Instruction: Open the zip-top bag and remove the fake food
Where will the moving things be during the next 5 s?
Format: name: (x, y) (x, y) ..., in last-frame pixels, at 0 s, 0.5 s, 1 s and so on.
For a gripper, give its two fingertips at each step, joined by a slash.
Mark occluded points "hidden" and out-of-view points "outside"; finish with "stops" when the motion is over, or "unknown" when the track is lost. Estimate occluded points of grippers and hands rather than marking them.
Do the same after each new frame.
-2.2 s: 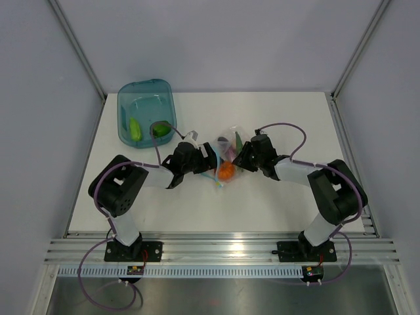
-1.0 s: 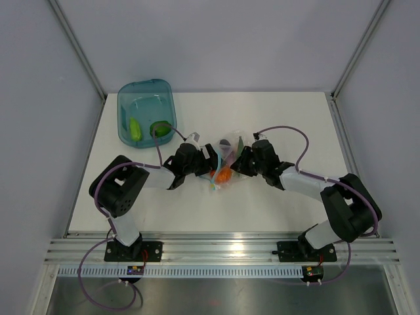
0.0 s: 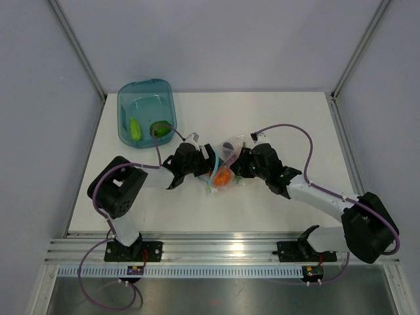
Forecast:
orange toy tomato: (221, 177) (218, 176) (218, 174) (218, 171) (216, 168) (205, 163) (187, 153) (168, 138) (151, 131) (144, 132) (143, 133)
robot's left gripper: (211, 168)/(225, 163) (211, 169)/(225, 163) (211, 169)/(225, 163) (212, 168)/(223, 164) (211, 165)/(222, 160) (197, 161)/(209, 157) (178, 153)/(191, 148) (151, 132)/(162, 122) (140, 135)/(148, 123) (134, 135)/(145, 117) (137, 140)/(147, 121)
robot's right gripper: (231, 167)/(236, 167) (224, 181)/(230, 181) (221, 181)/(227, 181) (221, 178)/(227, 178) (223, 176)/(230, 176) (228, 171)/(235, 172) (230, 166)/(237, 167) (231, 166)/(238, 166) (233, 165)/(239, 165) (233, 164)/(240, 165) (234, 164)/(243, 164)

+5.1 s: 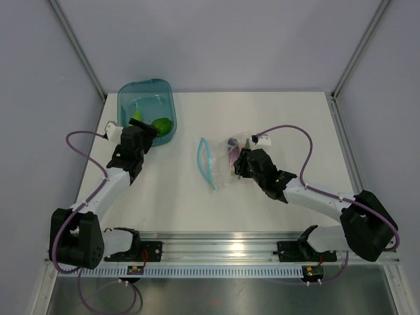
slim dark green toy cucumber: (244, 158) (244, 158) (244, 158) (244, 158) (244, 158) (245, 159) (246, 160) (246, 156) (244, 156) (238, 158) (236, 163)
white toy garlic: hidden hidden hidden hidden hidden hidden hidden (258, 166) (256, 166) (250, 169) (250, 171)
robot's left gripper: (142, 145)/(153, 127) (181, 161)/(192, 151) (192, 162)/(201, 156) (199, 164)/(207, 158) (206, 164)/(213, 160) (208, 164)/(216, 159) (208, 168)/(215, 165) (209, 163)/(217, 160) (211, 161)/(220, 159) stops
robot's right gripper: (235, 163)/(243, 164) (238, 162)/(246, 163) (240, 162)/(248, 163) (240, 162)/(248, 163) (240, 162)/(248, 163) (240, 164)/(248, 164) (236, 153)/(244, 154) (235, 146)/(242, 147) (231, 150)/(237, 151) (228, 154)/(228, 154) (231, 150)/(231, 150)

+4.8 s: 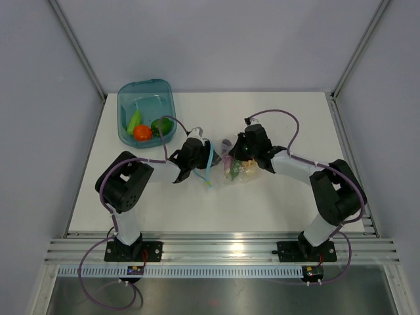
clear zip-top bag with blue seal: (230, 159) (228, 159) (229, 158) (233, 158) stops
purple toy eggplant: (227, 157) (226, 159) (228, 159) (228, 158) (228, 158) (227, 157) (219, 154) stops
yellow toy fruit: (249, 162) (247, 161) (249, 161) (249, 162) (253, 162) stops
robot's left gripper: (212, 160)/(220, 158) (212, 159)/(220, 157) (212, 157)/(223, 155) (220, 158)/(232, 158) (225, 159)/(237, 159) (222, 160)/(230, 161) (214, 158)/(222, 158) (210, 157)/(218, 157) (213, 157)/(220, 157) stops
robot's right gripper: (230, 153)/(230, 153) (235, 147)/(235, 147) (238, 147)/(238, 147) (237, 148)/(237, 148) (237, 148)/(237, 148) (240, 152)/(240, 152) (242, 152)/(242, 152) (243, 151)/(243, 151) (234, 151)/(248, 153) (240, 149)/(256, 152) (251, 152)/(254, 152)

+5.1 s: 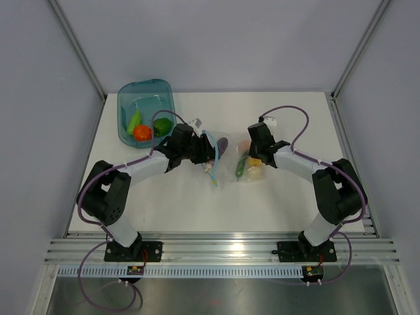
purple toy eggplant: (217, 152) (202, 147) (176, 131) (154, 116) (146, 111) (150, 110) stops
pinkish toy egg: (245, 146) (252, 144) stops
robot's left gripper: (212, 159)/(219, 157) (196, 153)/(204, 152) (168, 139)/(176, 136) (148, 124)/(155, 119) (144, 117)/(150, 112) (138, 122)/(148, 111) (134, 128)/(148, 112) (148, 135)/(159, 119) (175, 148)/(188, 135) (185, 156)/(199, 150) (199, 145)/(213, 143)
robot's right gripper: (255, 151)/(255, 151) (261, 150)/(261, 150) (261, 148)/(262, 149) (251, 143)/(269, 148) (247, 141)/(266, 147) (246, 141)/(264, 147) (245, 141)/(263, 147) (245, 140)/(263, 146) (248, 141)/(266, 146) (255, 144)/(270, 149) (254, 150)/(269, 155)

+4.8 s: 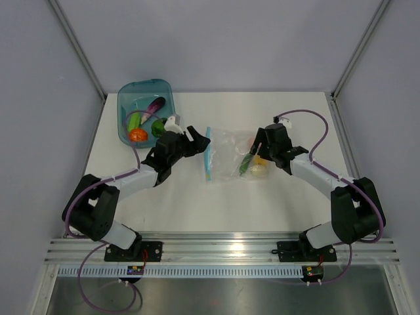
slim dark green toy cucumber: (247, 161) (247, 161) (245, 159) (244, 158) (237, 162) (234, 163) (233, 162) stops
yellow toy fruit: (261, 159) (261, 159) (255, 156) (256, 155) (250, 157) (249, 158) stops
pinkish toy egg: (253, 142) (253, 142) (253, 139) (255, 140) (245, 145) (237, 149) (232, 150) stops
white toy garlic: (257, 170) (257, 170) (256, 168) (257, 166) (251, 169) (249, 170) (242, 170) (238, 171) stops
robot's left gripper: (196, 144)/(209, 140) (199, 145)/(212, 143) (205, 146)/(211, 145) (208, 146)/(209, 145) (208, 146)/(209, 145) (208, 143)/(209, 142) (204, 144)/(205, 144) (198, 154)/(199, 154) (204, 165)/(205, 164) (212, 162)/(217, 161) (216, 164)/(224, 162)
robot's right gripper: (252, 148)/(268, 153) (255, 151)/(268, 155) (259, 153)/(261, 153) (261, 150)/(261, 150) (257, 152)/(257, 152) (258, 153)/(258, 153) (256, 151)/(256, 151) (258, 153)/(258, 153) (259, 155)/(259, 155) stops

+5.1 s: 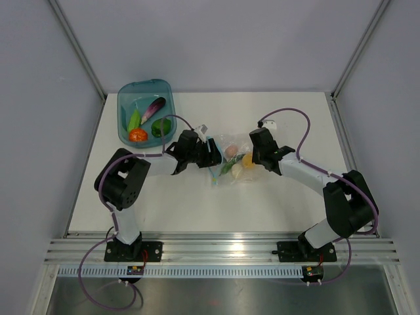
slim dark green toy cucumber: (231, 165) (230, 166) (230, 165) (230, 162) (229, 160) (224, 164) (217, 159) (217, 157) (217, 155) (201, 147) (180, 137)
pinkish toy egg: (231, 152) (232, 152) (231, 151) (230, 150) (229, 148) (226, 148) (228, 146) (235, 147) (242, 148) (245, 147) (248, 147)
robot's left gripper: (217, 163)/(226, 161) (220, 166)/(232, 165) (221, 166)/(234, 167) (219, 166)/(229, 167) (221, 167)/(226, 168) (215, 170)/(221, 172) (204, 165)/(210, 167) (200, 162)/(207, 165) (208, 160)/(215, 161) (198, 159)/(204, 160) (177, 146)/(184, 146)

